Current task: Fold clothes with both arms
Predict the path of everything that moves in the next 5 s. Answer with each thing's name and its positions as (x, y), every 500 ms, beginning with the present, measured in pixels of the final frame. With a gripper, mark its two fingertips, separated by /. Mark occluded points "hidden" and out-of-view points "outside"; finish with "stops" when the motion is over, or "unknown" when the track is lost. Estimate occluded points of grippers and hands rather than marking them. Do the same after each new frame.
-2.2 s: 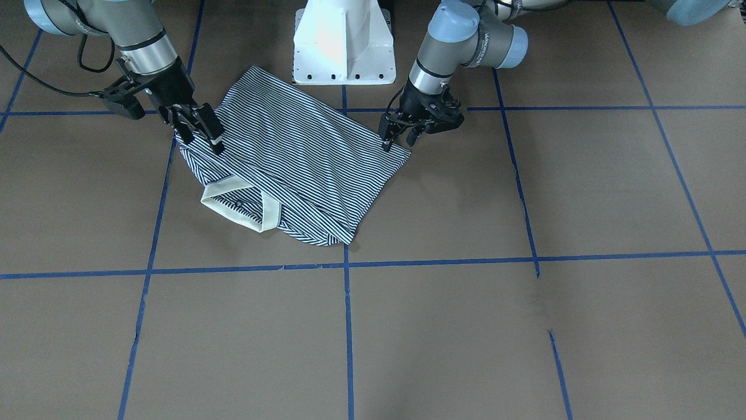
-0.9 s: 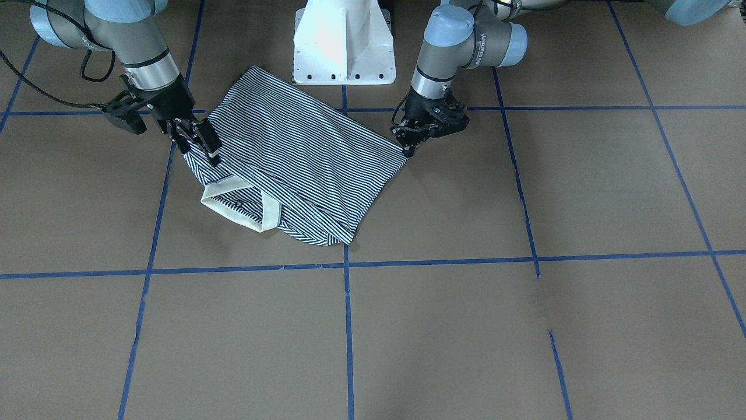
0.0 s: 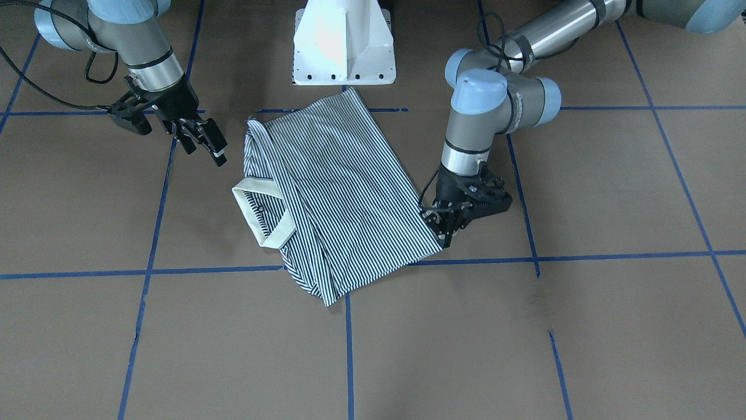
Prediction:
striped shirt with white collar: (333, 198) (348, 213) (362, 228) (362, 229) (362, 229) (362, 229) (362, 229) (362, 229) (362, 229) (362, 228) (359, 221)
robot's left gripper: (443, 247)/(442, 247) (452, 320)/(451, 320) (473, 298)/(454, 301) (492, 274)/(474, 276) (493, 272)/(474, 274) (491, 271)/(472, 273) (490, 271)/(472, 273) (489, 270)/(470, 272) (489, 270)/(470, 272) (488, 271)/(469, 272) (465, 244)/(447, 246)
robot's right gripper: (223, 164)/(195, 153) (239, 165)/(211, 155) (277, 178)/(246, 169) (322, 176)/(284, 171) (331, 162)/(293, 161) (331, 157)/(294, 151) (324, 161)/(300, 149) (317, 161)/(296, 147) (317, 157)/(298, 145) (310, 150)/(307, 148) (308, 140)/(308, 139)

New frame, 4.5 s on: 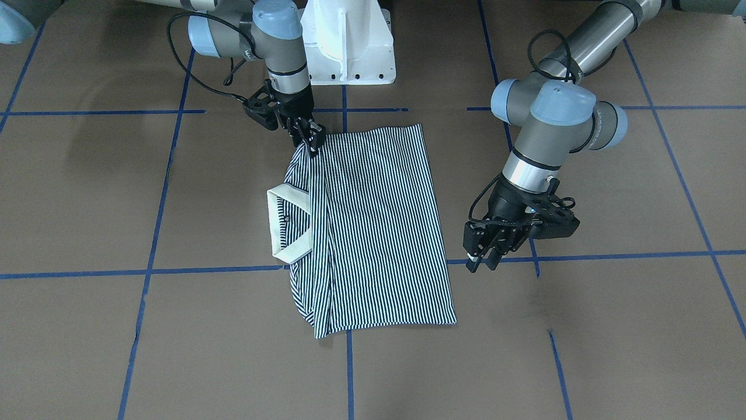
striped shirt with white collar: (362, 229) (359, 222) (356, 215) (356, 213) (356, 213) (356, 213) (352, 206) (347, 196) (343, 187) (344, 209) (344, 228)
robot's left gripper: (488, 271)/(470, 272) (470, 251)/(452, 253) (431, 157)/(415, 159) (418, 122)/(402, 126) (419, 121)/(403, 126) (418, 122)/(404, 126) (411, 118)/(403, 121) (403, 115)/(403, 115) (398, 92)/(397, 92) (407, 154)/(407, 154) (413, 214)/(413, 215)
robot's right gripper: (311, 151)/(306, 148) (308, 140)/(308, 140) (303, 132)/(302, 132) (301, 130)/(300, 129) (301, 129)/(300, 129) (300, 129)/(300, 129) (300, 129)/(300, 129) (300, 127)/(299, 127) (286, 102)/(285, 101) (278, 151)/(277, 150) (289, 230)/(287, 229)

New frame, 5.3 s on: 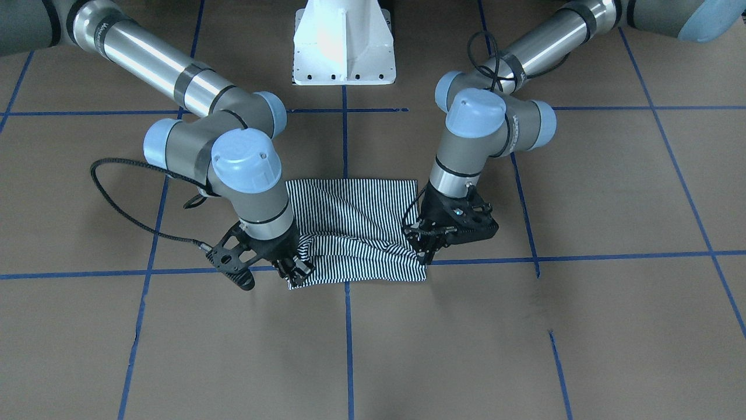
robot's left gripper: (424, 262)/(420, 263) (441, 289)/(419, 291) (420, 271)/(420, 271) (449, 278)/(449, 278) (453, 279)/(452, 279) (453, 279)/(453, 279) (453, 279)/(453, 279) (430, 268)/(429, 268) (381, 234)/(381, 234) (377, 228)/(376, 228) (380, 250)/(380, 250)
robot's right gripper: (296, 280)/(288, 274) (295, 316)/(261, 293) (318, 276)/(286, 258) (319, 242)/(317, 241) (324, 224)/(324, 224) (312, 241)/(312, 241) (286, 298)/(286, 298) (253, 322)/(253, 322) (190, 328)/(190, 328) (176, 325)/(176, 325) (173, 322)/(173, 322)

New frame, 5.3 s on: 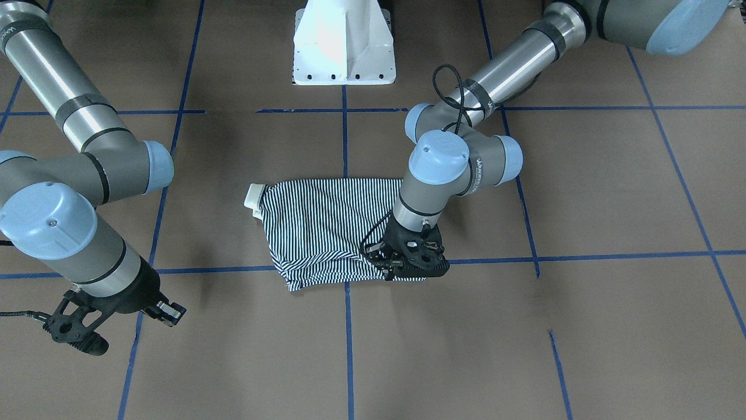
robot's left gripper: (385, 279)/(385, 279) (417, 340)/(417, 341) (505, 339)/(505, 339) (684, 315)/(684, 314) outside outside outside outside outside stops
robot's right gripper: (174, 322)/(174, 322) (173, 320)/(173, 320) (98, 327)/(98, 327) outside outside outside outside outside outside outside outside

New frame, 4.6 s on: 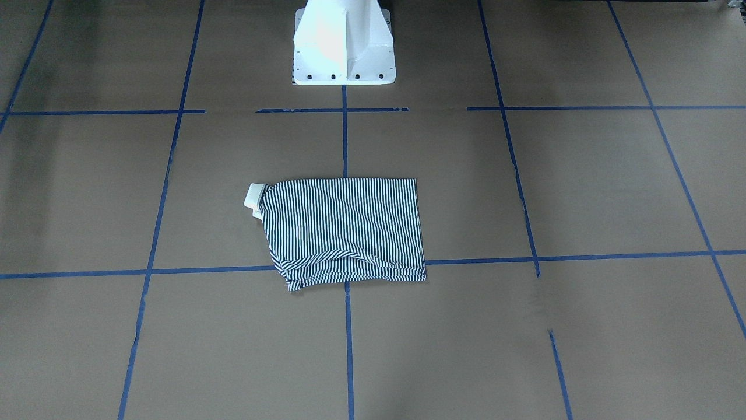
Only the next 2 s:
robot's left gripper: outside outside outside outside/(735, 111) outside/(731, 102)

